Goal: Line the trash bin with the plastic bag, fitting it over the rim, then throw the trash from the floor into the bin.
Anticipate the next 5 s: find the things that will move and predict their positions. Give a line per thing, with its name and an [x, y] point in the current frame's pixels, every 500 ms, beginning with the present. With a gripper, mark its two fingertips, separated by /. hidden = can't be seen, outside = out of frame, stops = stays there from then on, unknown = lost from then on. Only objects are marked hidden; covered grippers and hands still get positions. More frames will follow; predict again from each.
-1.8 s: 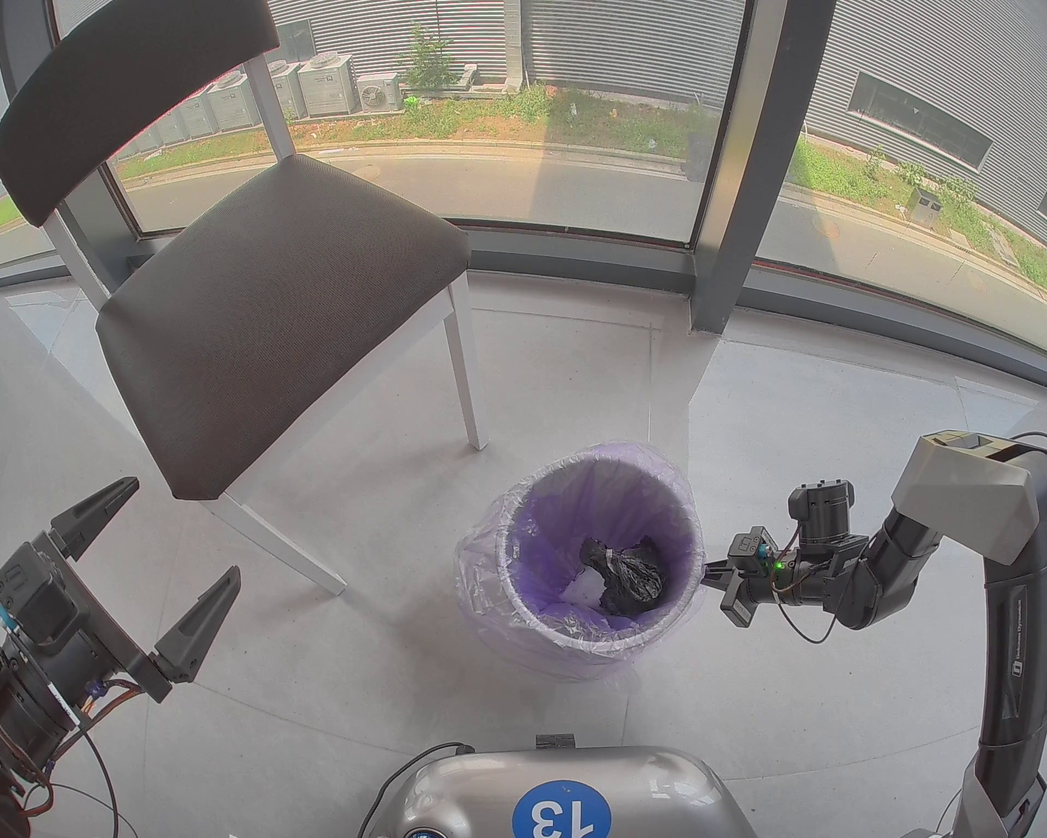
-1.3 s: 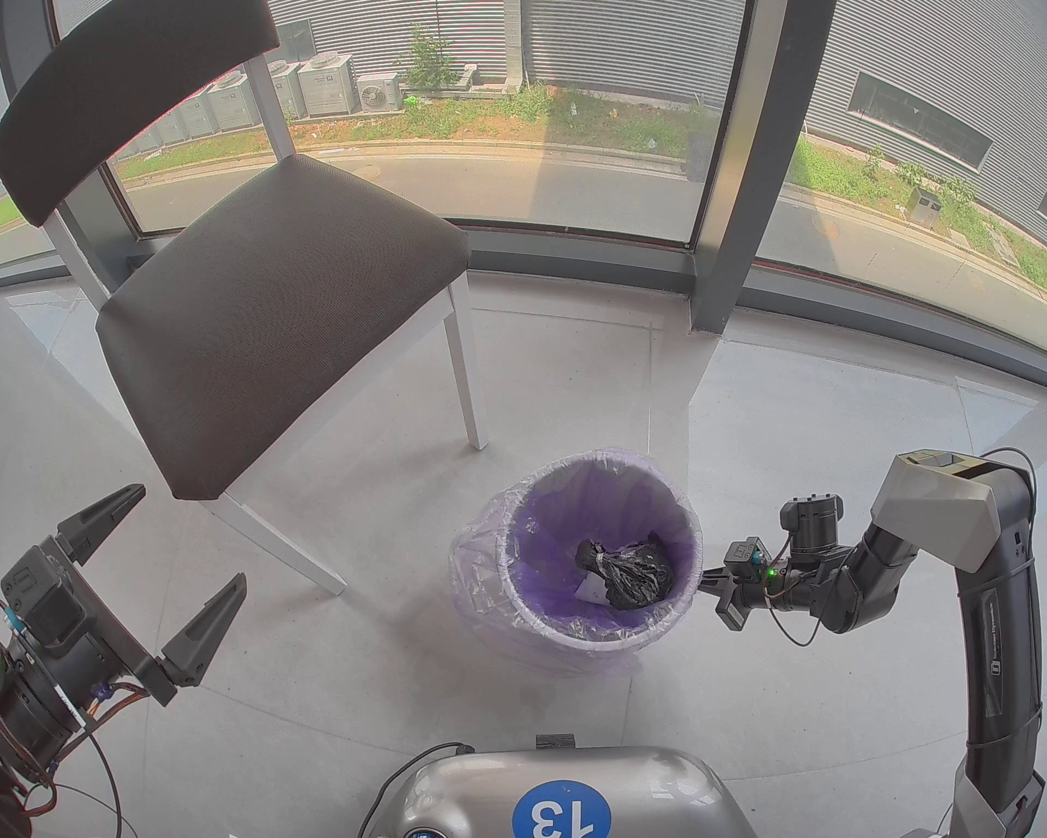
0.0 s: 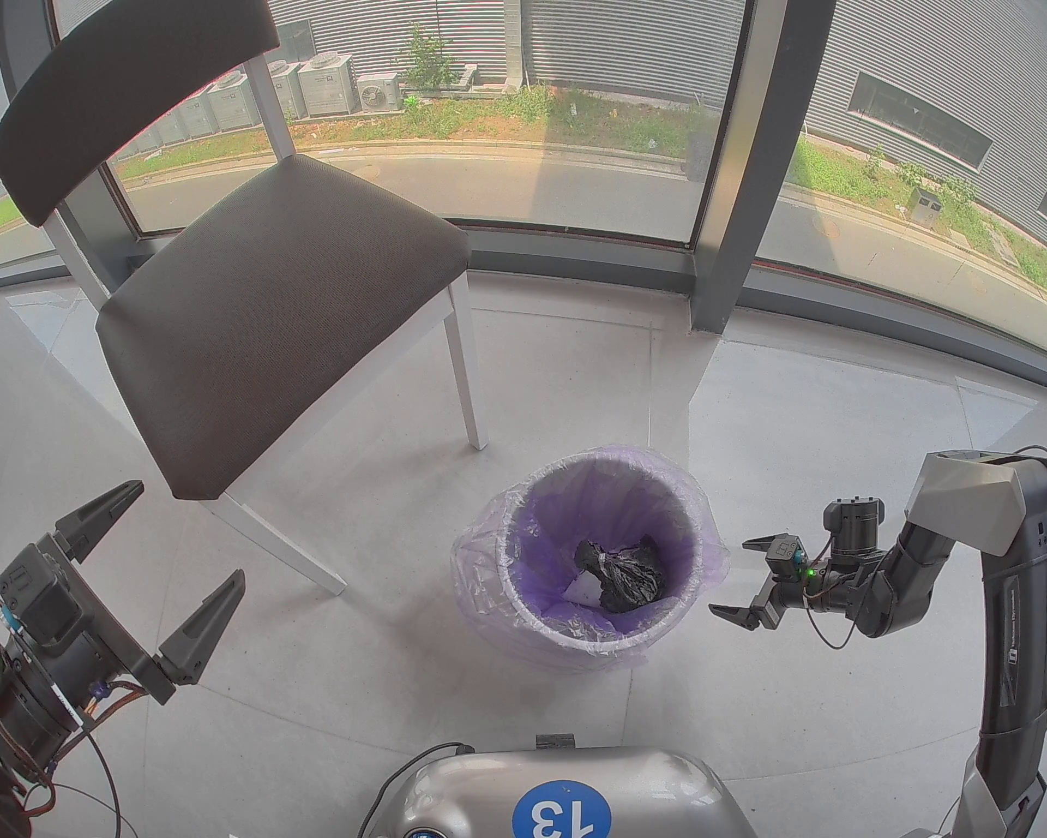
robot's left gripper: [144, 493]/[242, 585] [139, 488]/[237, 580] [149, 498]/[246, 589] [167, 514]/[263, 603] [150, 498]/[247, 589] [135, 487]/[232, 580] [159, 507]/[256, 598] [222, 526]/[312, 609] [329, 567]/[403, 642] [397, 555]/[447, 632] [440, 568]/[480, 642]
robot's right gripper: [712, 604]/[745, 546] [710, 572]/[745, 514] [703, 552]/[740, 497] [683, 569]/[718, 516] [725, 545]/[762, 488] [722, 522]/[761, 465] [684, 547]/[721, 493] [703, 552]/[741, 498] [743, 572]/[790, 525] [775, 455]/[830, 442] [812, 377]/[868, 367]

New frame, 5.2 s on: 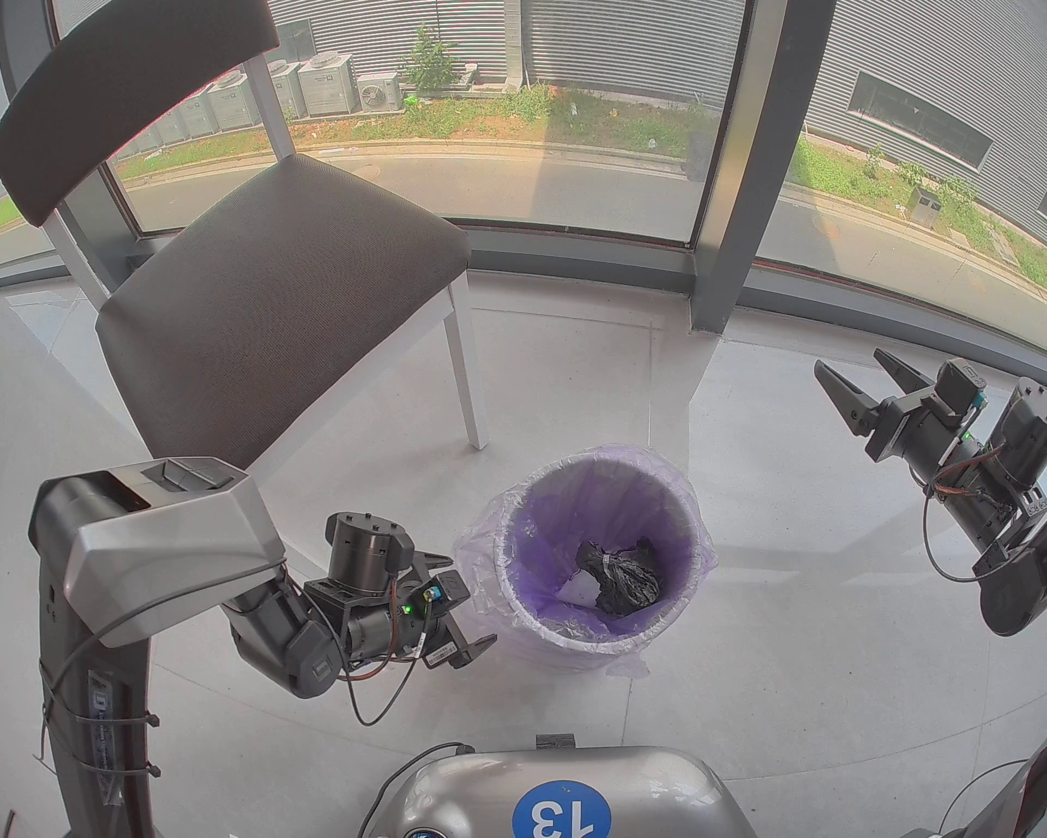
purple plastic bag: [587, 561] [591, 558] [595, 553] [600, 551] [605, 548] [609, 546] [613, 544] [619, 545] [627, 548] stops
round white trash bin: [599, 555] [599, 555] [599, 555] [603, 552] [607, 548] [609, 547] [611, 546] [619, 547] [631, 552] stops
crumpled black bag: [623, 576] [623, 576] [622, 576] [622, 577] [623, 578] [624, 580] [625, 582] [633, 585] [646, 588] stops
robot's left gripper: [456, 565]/[495, 637] [469, 563]/[504, 630] [485, 582]/[487, 585] [508, 574]/[510, 576] [510, 552]/[512, 554] [519, 559]/[522, 561] [523, 552]/[526, 554] [495, 528]/[542, 573] [493, 538]/[540, 585] [486, 529]/[535, 579] [479, 527]/[528, 577]
robot's right gripper: [822, 361]/[877, 352] [830, 357]/[886, 345] [827, 365]/[884, 351] [822, 372]/[879, 357] [814, 383]/[872, 367] [806, 398]/[864, 379] [800, 407]/[859, 387] [783, 425]/[841, 406] [740, 438]/[793, 437] [717, 455]/[768, 465] [711, 476]/[761, 485]

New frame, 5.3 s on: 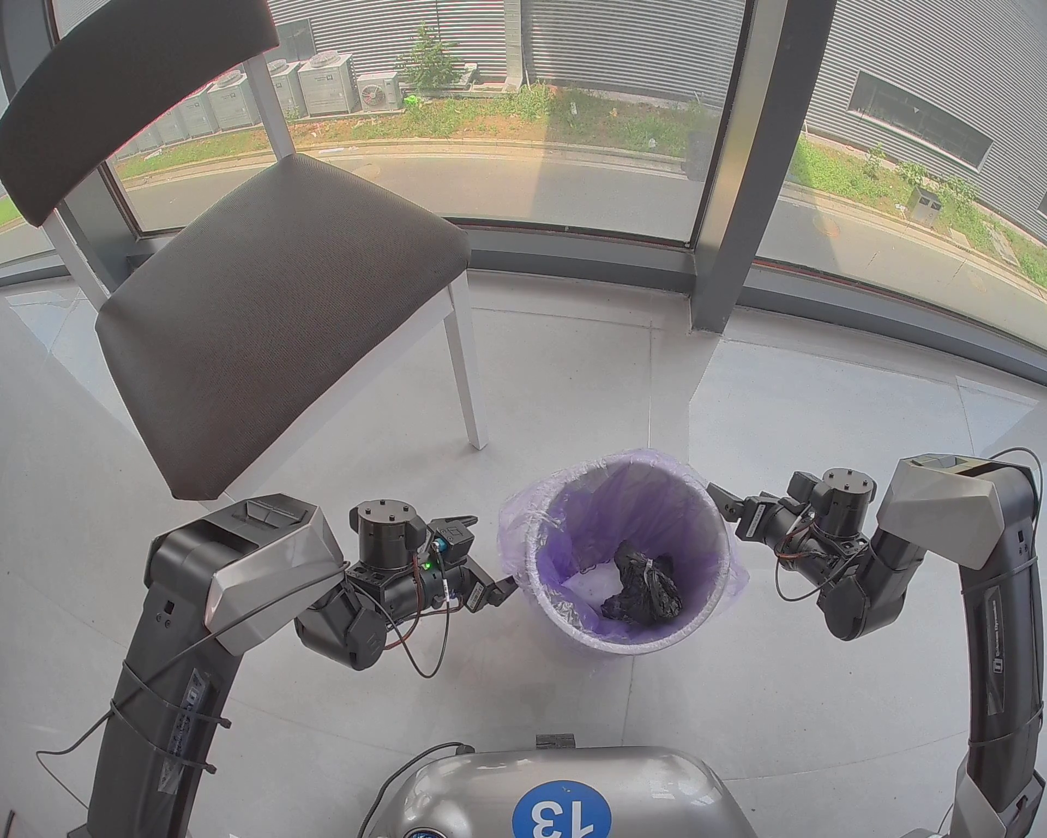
robot's left gripper: [479, 525]/[528, 575] [478, 531]/[527, 581] [456, 541]/[504, 597] [427, 506]/[481, 569] [420, 437]/[495, 489] [379, 372]/[471, 402] [321, 316]/[424, 333] [235, 274]/[338, 282] [119, 226]/[212, 216] [17, 233]/[96, 219] outside
robot's right gripper: [709, 489]/[758, 497] [706, 507]/[754, 515] [747, 495]/[800, 493] [778, 490]/[837, 480] [810, 489]/[875, 468] [835, 412]/[903, 404] [864, 361]/[928, 375] [915, 331]/[976, 351] [947, 287]/[1007, 313] [1016, 258]/outside outside

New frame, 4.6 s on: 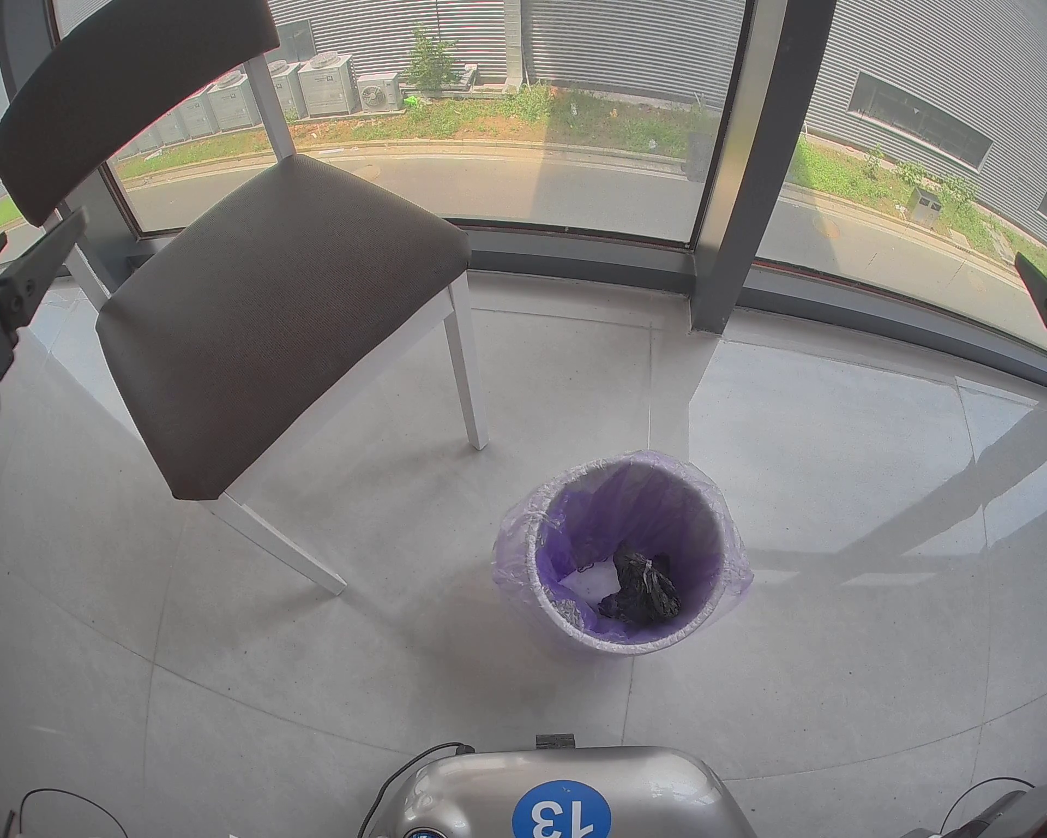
robot's left gripper: outside/[63, 230] outside outside outside outside outside outside outside [5, 668]/[78, 700] [37, 691]/[109, 724] [56, 702]/[133, 744]
robot's right gripper: [1037, 261]/outside outside outside outside outside outside outside outside outside outside outside

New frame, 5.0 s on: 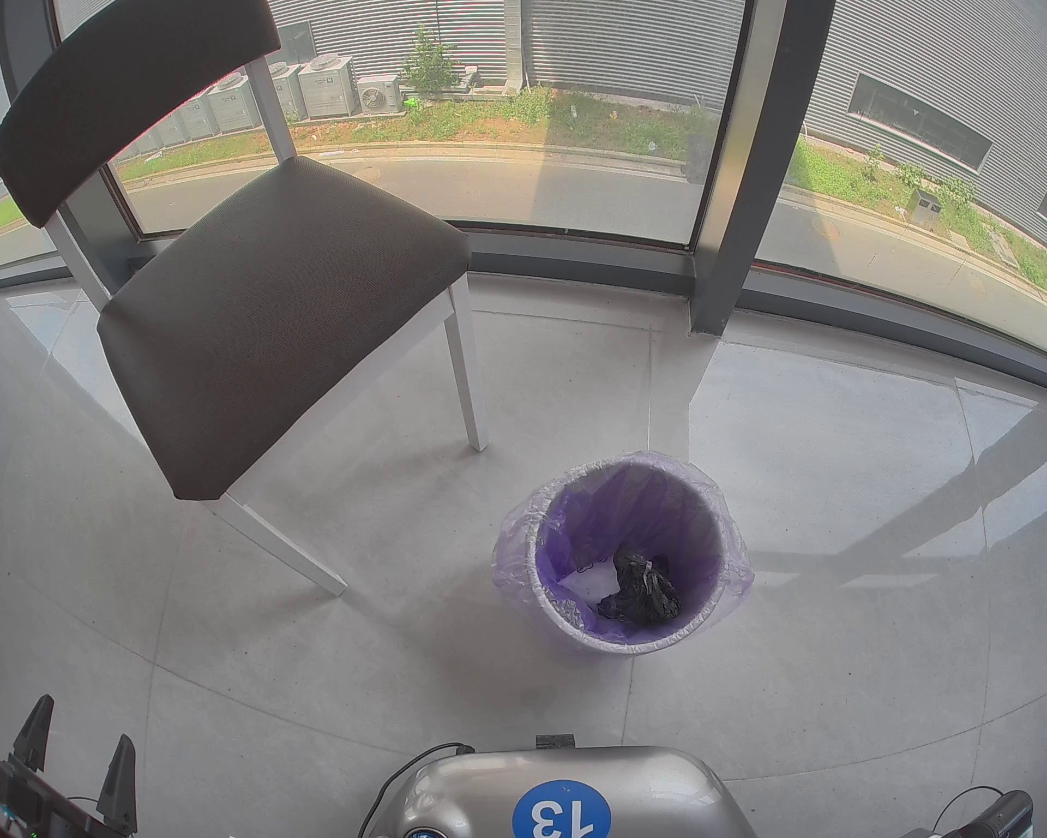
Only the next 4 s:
robot's right gripper: outside outside [1001, 701]/outside [975, 720]/[1041, 653] [971, 725]/[1038, 655] [981, 709]/[1039, 665] stops

